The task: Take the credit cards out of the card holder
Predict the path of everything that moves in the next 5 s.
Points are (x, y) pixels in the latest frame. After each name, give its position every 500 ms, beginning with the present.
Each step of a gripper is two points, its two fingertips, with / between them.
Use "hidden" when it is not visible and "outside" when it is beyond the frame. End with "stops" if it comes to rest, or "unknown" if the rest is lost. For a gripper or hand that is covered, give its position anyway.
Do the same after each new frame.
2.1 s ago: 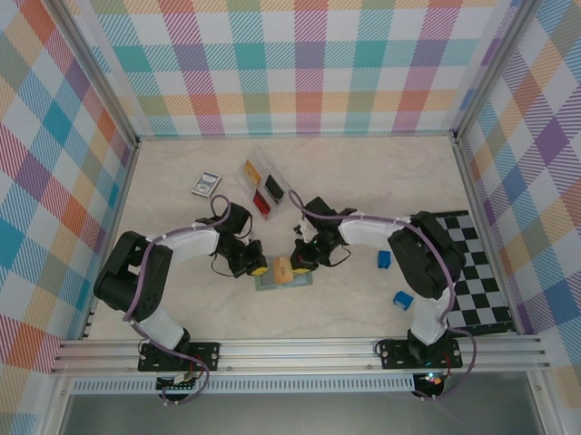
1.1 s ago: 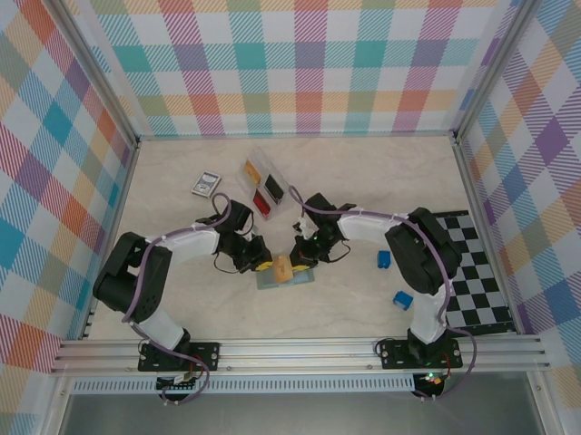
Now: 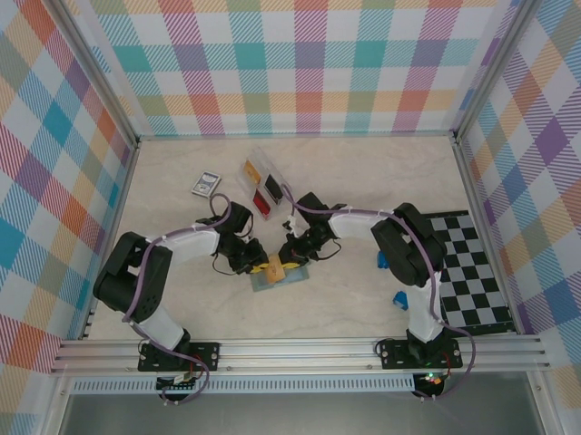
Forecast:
orange credit card: (274, 269) (271, 268) (269, 269) (267, 270) (267, 269) (276, 262) (281, 241) (278, 226) (274, 218) (267, 201) (260, 184)
robot's left gripper: (263, 268)/(266, 265) (253, 269)/(257, 267) (254, 273)/(255, 273) (254, 273)/(255, 273) (254, 273)/(255, 273) (254, 273)/(255, 272) (255, 247)/(266, 237) (272, 229)/(277, 221) (261, 217)/(261, 217) (239, 180)/(239, 180) (247, 167)/(247, 167)
robot's right gripper: (279, 266)/(281, 266) (277, 265)/(277, 265) (273, 265)/(277, 266) (273, 266)/(273, 267) (272, 266)/(272, 266) (283, 257)/(283, 257) (288, 234)/(288, 234) (285, 225)/(285, 225) (289, 223)/(302, 232) (305, 227)/(328, 235) (307, 231)/(331, 239)

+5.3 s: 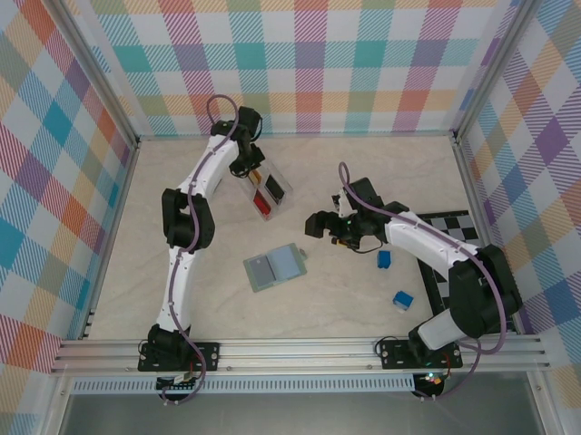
robot's left gripper: (247, 170)/(251, 168) (250, 169)/(257, 165) (213, 188)/(234, 174) (197, 257)/(222, 235) (214, 269)/(231, 249) (236, 267)/(244, 258) (247, 272)/(250, 269) (249, 270)/(250, 269) (248, 270)/(249, 269) (249, 264)/(250, 264) (260, 267)/(261, 266)
robot's right gripper: (307, 233)/(331, 241) (306, 234)/(332, 241) (270, 257)/(295, 249) (264, 278)/(288, 266) (269, 274)/(288, 266) (265, 261)/(279, 258) (270, 266)/(274, 266) (269, 268)/(274, 268) (267, 268)/(272, 268) (273, 264)/(277, 264) (275, 263)/(278, 263)

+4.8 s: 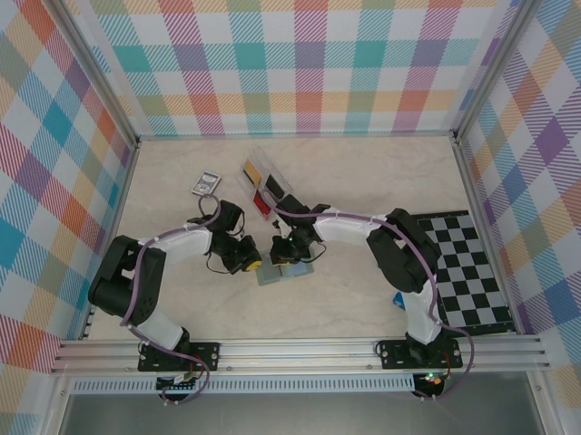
robot's left gripper: (259, 265)/(260, 264) (258, 267)/(259, 267) (258, 267)/(259, 266) (246, 256)/(252, 251) (249, 262)/(254, 256) (256, 261)/(261, 255) (262, 264)/(269, 257) (265, 261)/(271, 254) (266, 261)/(269, 258) (266, 261)/(268, 260) (260, 259)/(262, 257)
robot's right gripper: (275, 263)/(278, 263) (280, 261)/(283, 261) (277, 261)/(285, 261) (276, 269)/(293, 263) (280, 270)/(295, 265) (285, 269)/(294, 265) (284, 269)/(292, 266) (281, 268)/(290, 267) (280, 269)/(291, 266) (272, 274)/(283, 268) (275, 271)/(283, 267)

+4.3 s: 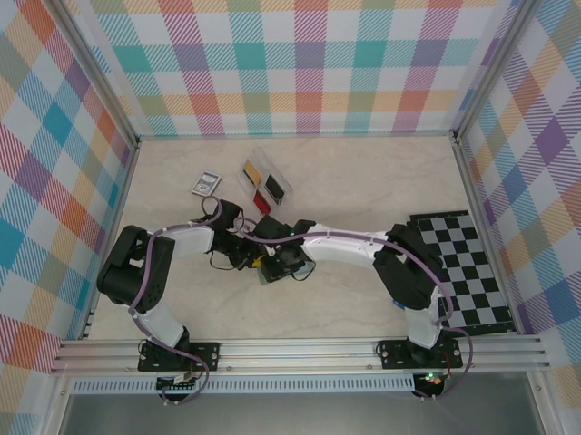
robot's left gripper: (266, 261)/(268, 259) (266, 261)/(267, 260) (255, 257)/(257, 255) (255, 257)/(257, 255) (255, 258)/(258, 255) (263, 261)/(265, 259) (268, 264)/(271, 262) (268, 267)/(270, 265) stops
robot's right gripper: (271, 274)/(280, 270) (273, 273)/(285, 267) (277, 270)/(281, 268) (287, 260)/(293, 258) (309, 251)/(321, 251) (283, 256)/(289, 255) (285, 261)/(290, 260) stops

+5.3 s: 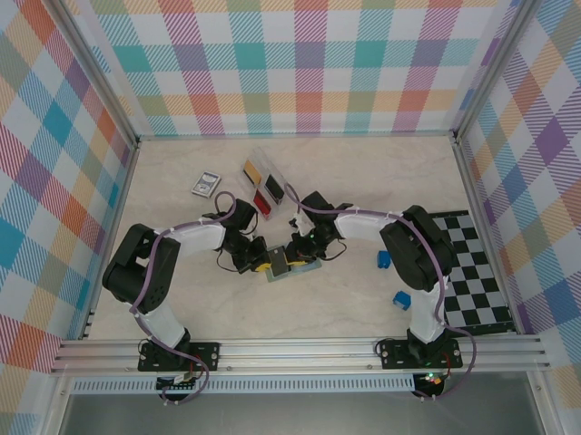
black credit card: (279, 261) (279, 261) (285, 259) (286, 257) (285, 258) (284, 259) (288, 257) (295, 247) (289, 234) (283, 226) (268, 223)
robot's left gripper: (267, 267)/(267, 267) (267, 267)/(267, 267) (267, 266)/(267, 266) (268, 259)/(269, 259) (276, 260)/(276, 260) (275, 260)/(275, 260) (275, 260)/(275, 260) (266, 263)/(270, 260) (267, 243)/(281, 228) (280, 228)/(285, 220) (277, 224)/(277, 224)
robot's right gripper: (287, 263)/(290, 263) (289, 265)/(289, 265) (298, 263)/(298, 263) (298, 261)/(298, 261) (296, 263)/(296, 263) (293, 263)/(295, 264) (296, 263)/(296, 263) (308, 256)/(308, 256) (301, 243)/(301, 243) (296, 235)/(296, 235) (297, 232)/(304, 238)

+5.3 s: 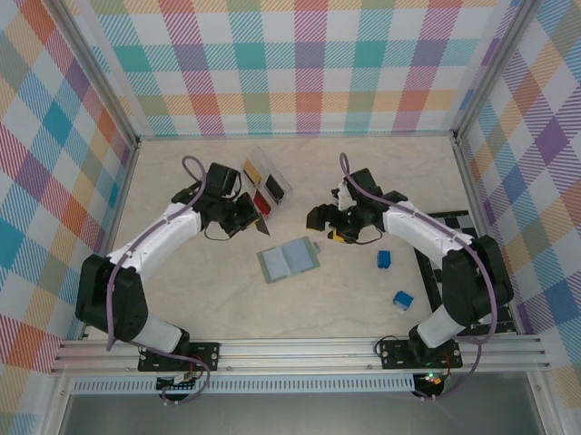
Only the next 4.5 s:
black credit card: (260, 221) (273, 189) (276, 190) stops
robot's left gripper: (257, 219)/(257, 219) (260, 186)/(260, 186) (271, 180)/(271, 180) (274, 182)/(274, 182) (274, 184)/(279, 181) (269, 182)/(285, 173) (200, 208)/(227, 186) (196, 232)/(221, 209) (194, 232)/(219, 210) (173, 232)/(199, 208)
robot's right gripper: (307, 227)/(328, 236) (316, 232)/(340, 241) (317, 234)/(342, 243) (316, 235)/(341, 244) (316, 235)/(341, 245) (309, 238)/(335, 244) (269, 266)/(295, 255) (266, 271)/(287, 261) (274, 268)/(283, 264) (263, 259)/(283, 252)

